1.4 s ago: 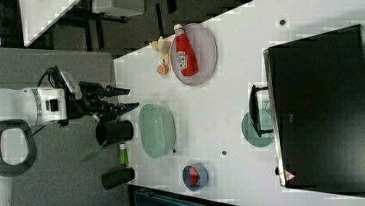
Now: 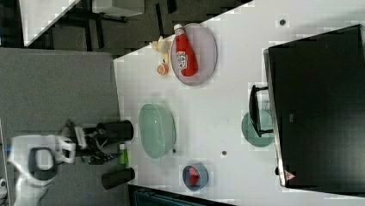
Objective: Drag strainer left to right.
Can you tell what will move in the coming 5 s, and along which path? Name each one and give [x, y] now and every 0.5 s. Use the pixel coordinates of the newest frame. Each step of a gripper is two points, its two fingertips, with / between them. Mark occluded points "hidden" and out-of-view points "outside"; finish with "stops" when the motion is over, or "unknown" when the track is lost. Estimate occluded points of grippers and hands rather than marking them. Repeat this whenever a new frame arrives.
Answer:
green oval strainer: [157, 130] [157, 130] [158, 129] [158, 129] [161, 129] [163, 130] [169, 129] [180, 126] [191, 125] [204, 122] [210, 121]
black robot gripper: [111, 135]/[118, 156] [128, 130]/[133, 151] [144, 124]/[149, 147] [160, 119]/[164, 142] [164, 117]/[167, 141] [166, 116]/[170, 140] [173, 114]/[176, 138] [186, 111]/[188, 136] [199, 110]/[200, 136] [212, 107]/[213, 135] [216, 107]/[218, 134]

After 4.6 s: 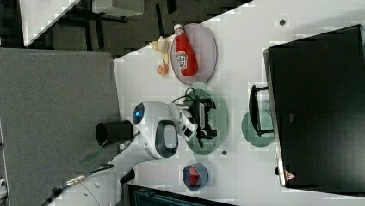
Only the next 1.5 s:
green oval strainer: [207, 121] [211, 120] [216, 119] [218, 119]

